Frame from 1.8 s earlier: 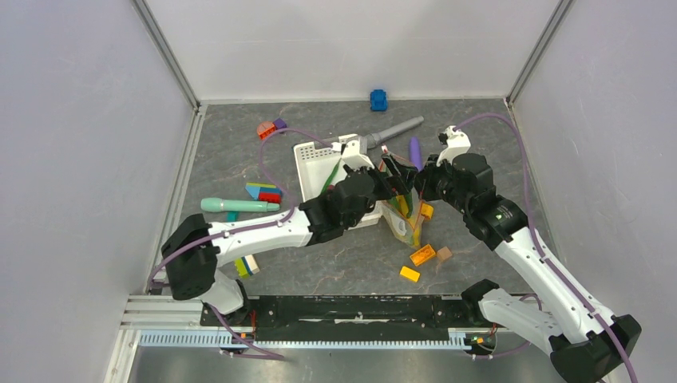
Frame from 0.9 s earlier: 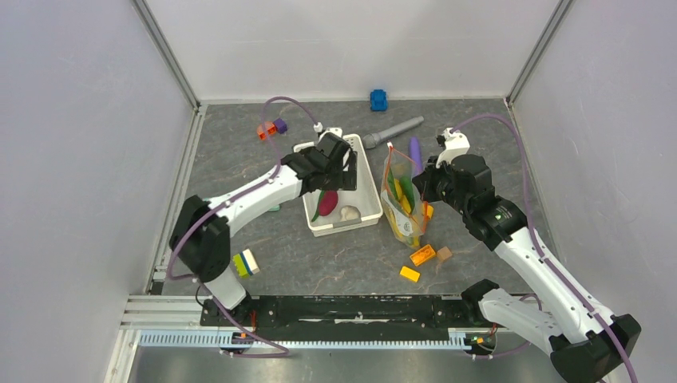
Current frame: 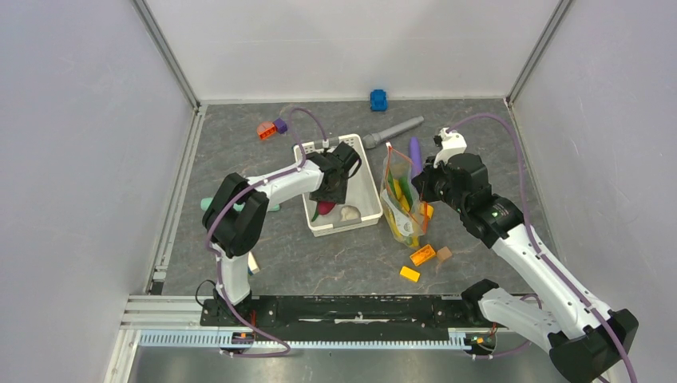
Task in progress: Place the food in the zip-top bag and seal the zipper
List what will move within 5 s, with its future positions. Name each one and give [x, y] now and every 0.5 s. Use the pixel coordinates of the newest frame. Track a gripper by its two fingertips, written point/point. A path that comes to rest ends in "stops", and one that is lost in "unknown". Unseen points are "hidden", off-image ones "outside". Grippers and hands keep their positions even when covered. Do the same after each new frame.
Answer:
magenta toy sweet potato: [330, 195] [331, 192] [367, 159] [387, 164] [396, 171] [399, 188] [400, 211] stops
robot's left gripper: [320, 200]/[336, 202] [324, 196]/[340, 198] [363, 161]/[377, 163] [400, 173]/[412, 176] [392, 175]/[408, 176] [387, 176]/[417, 177] [360, 161]/[388, 159] [329, 189]/[357, 185] [329, 214]/[356, 211] [340, 217]/[355, 215] [348, 216]/[348, 216]

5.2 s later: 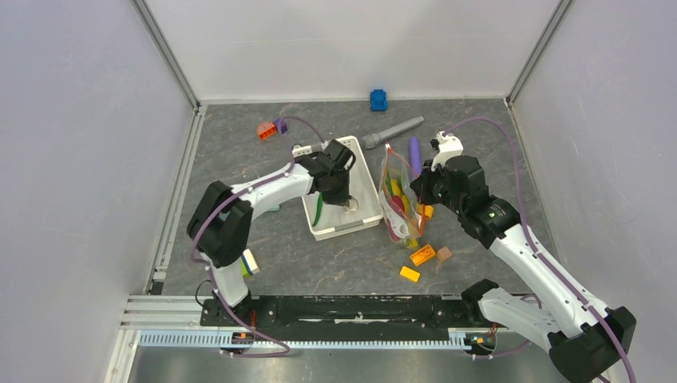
off-white toy mushroom: [348, 204] [380, 180] [400, 171] [399, 183] hidden [406, 195] stops
robot's left gripper: [348, 204]/[348, 204] [383, 166]/[383, 166] [403, 170]/[403, 170] [396, 184]/[396, 184] [391, 179]/[403, 178] [383, 175]/[415, 178] [356, 160]/[387, 168] [323, 169]/[351, 172] [319, 178]/[337, 179] [321, 185]/[332, 186] [325, 187]/[327, 188]

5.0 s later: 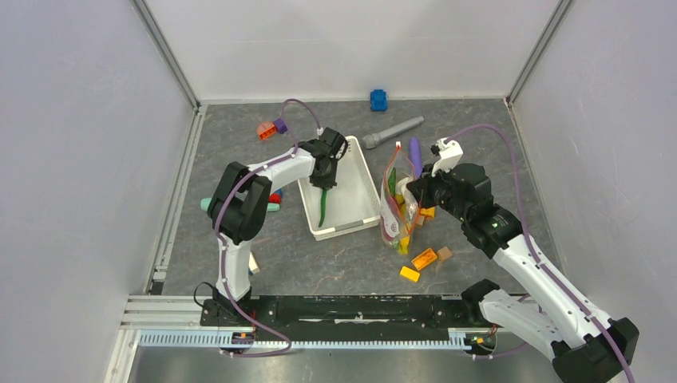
clear zip-top bag with orange zipper: [399, 200] [399, 200] [398, 205] [394, 215] [390, 232] [390, 234] [390, 232] [392, 228] [396, 223] [398, 217] [399, 211]
magenta toy sweet potato: [390, 215] [390, 215] [391, 216] [387, 223] [383, 238] [381, 239] [381, 238] [383, 239] [387, 237] [388, 230] [388, 221]
off-white toy mushroom: [406, 193] [406, 193] [404, 194] [401, 205] [397, 218] [397, 219] [398, 217] [398, 214] [394, 207] [397, 203] [406, 202]
long green chili pepper: [324, 194] [338, 175] [366, 159] [380, 173] [391, 195] [392, 212] [390, 221] [393, 229] [393, 227] [392, 219] [394, 212]
yellow toy corn with green husk: [397, 198] [397, 198] [394, 200] [389, 208] [387, 225] [390, 231] [392, 233] [393, 229] [395, 223] [397, 214] [397, 204]
robot's left gripper: [325, 187]/[327, 188] [327, 177]/[329, 178] [370, 151]/[372, 153] [381, 167]/[381, 170] [396, 193]/[396, 197] [399, 214]/[398, 218] [394, 219]/[393, 223] [392, 219]/[390, 224] [397, 204]/[389, 240] [364, 156]/[389, 177] [362, 180]/[389, 193]
robot's right gripper: [409, 184]/[409, 184] [409, 184]/[409, 184] [405, 184]/[405, 184] [390, 192]/[390, 192] [384, 206]/[384, 206] [384, 208]/[384, 208] [384, 208]/[384, 208] [384, 208]/[384, 208] [391, 195]/[391, 195] [409, 189]/[409, 189] [413, 182]/[413, 182]

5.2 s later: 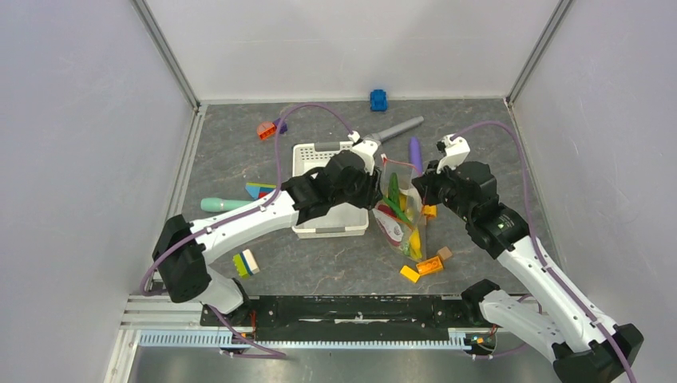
clear zip-top bag with orange zipper: [400, 208] [396, 204] [392, 201] [392, 201] [399, 208] [388, 217] [369, 237] [356, 238] stops
magenta toy sweet potato: [388, 217] [385, 217] [382, 217] [381, 217] [384, 222] [372, 220] [348, 233] [335, 235] [333, 235] [333, 236] [337, 231]
off-white toy mushroom: [410, 201] [406, 199] [402, 197] [400, 197] [415, 209] [412, 222] [394, 255] [380, 255] stops
long green chili pepper: [395, 208] [394, 203] [393, 198] [393, 198] [399, 210] [385, 221] [363, 236] [350, 237] stops
yellow toy corn with green husk: [398, 199] [395, 195] [392, 193] [392, 193] [402, 205] [393, 219] [372, 245] [360, 245] stops
robot's left gripper: [372, 191]/[381, 196] [386, 179]/[386, 179] [389, 176]/[389, 176] [389, 174]/[389, 174] [401, 181]/[401, 181] [391, 201]/[391, 201] [377, 217]/[377, 217] [366, 218]/[366, 218] [365, 220]/[365, 220] [366, 220]/[366, 221] [375, 204]/[358, 236]
robot's right gripper: [414, 179]/[414, 179] [421, 180]/[429, 178] [417, 188]/[431, 179] [408, 205]/[418, 195] [411, 184]/[424, 175] [414, 189]/[442, 166] [403, 210]/[423, 179] [408, 219]/[429, 192] [387, 234]/[397, 204] [384, 230]/[386, 214] [388, 216]/[389, 214]

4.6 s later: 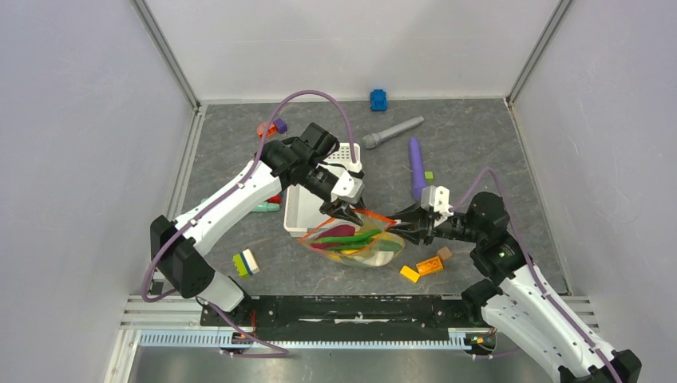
magenta toy sweet potato: [333, 236] [338, 230] [342, 231] [346, 230] [344, 236] [332, 239] [326, 240] stops
long green chili pepper: [347, 238] [353, 236] [357, 233] [362, 232] [364, 235] [355, 240] [350, 243] stops
yellow toy corn with green husk: [359, 245] [364, 245] [366, 244] [368, 245] [369, 247] [360, 250] [356, 252] [354, 256] stops
robot's left gripper: [368, 215]/[363, 225] [376, 201]/[360, 233] [394, 187]/[394, 222] [399, 193]/[402, 225] [391, 217]/[391, 226] [374, 230]/[374, 230] [366, 230]/[366, 230] [366, 213]/[368, 244] [387, 205]/[387, 230] [390, 213]/[389, 230] [390, 221]/[390, 224]
robot's right gripper: [384, 227]/[386, 218] [391, 212]/[391, 211] [399, 209]/[400, 208] [403, 206]/[404, 205] [403, 211]/[403, 209] [392, 229]/[396, 214] [385, 233]/[386, 218] [383, 226]/[383, 226] stops

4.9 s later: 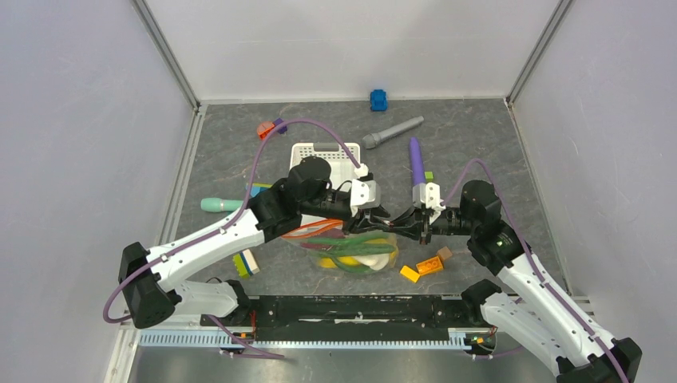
clear zip-top bag with orange zipper: [346, 244] [348, 244] [348, 242] [352, 240] [367, 226] [382, 220] [387, 217] [388, 220] [388, 226] [385, 230] [384, 232]
magenta toy sweet potato: [323, 241] [324, 240] [323, 240] [326, 239] [345, 229] [360, 223] [365, 221] [366, 223] [367, 227] stops
off-white toy mushroom: [372, 259] [373, 259] [375, 257] [377, 253] [393, 238] [407, 231] [413, 229] [413, 231] [413, 236] [408, 239] [408, 239]
long green chili pepper: [346, 246] [348, 244] [349, 242] [352, 241] [367, 229] [381, 222] [387, 219] [388, 221] stops
yellow toy corn with green husk: [352, 258] [353, 258] [354, 256] [357, 253] [375, 243] [389, 237] [395, 235] [395, 236] [395, 239] [390, 241] [389, 241]
robot's left gripper: [390, 217]/[390, 227] [387, 218]/[387, 220] [374, 215]/[375, 217] [362, 213]/[363, 214] [350, 213]/[351, 215] [344, 217]/[345, 219] [340, 214]/[341, 216] [341, 217]/[342, 219] [344, 223]/[345, 225] [342, 224]/[342, 226] [335, 205]/[347, 238]
robot's right gripper: [382, 228]/[382, 228] [384, 224]/[384, 224] [384, 221]/[384, 221] [386, 215]/[386, 215] [402, 194]/[402, 194] [420, 184]/[420, 184] [428, 181]/[428, 181] [402, 200]/[427, 180] [397, 196]/[416, 163] [388, 221]/[391, 186] [388, 206]/[388, 206]

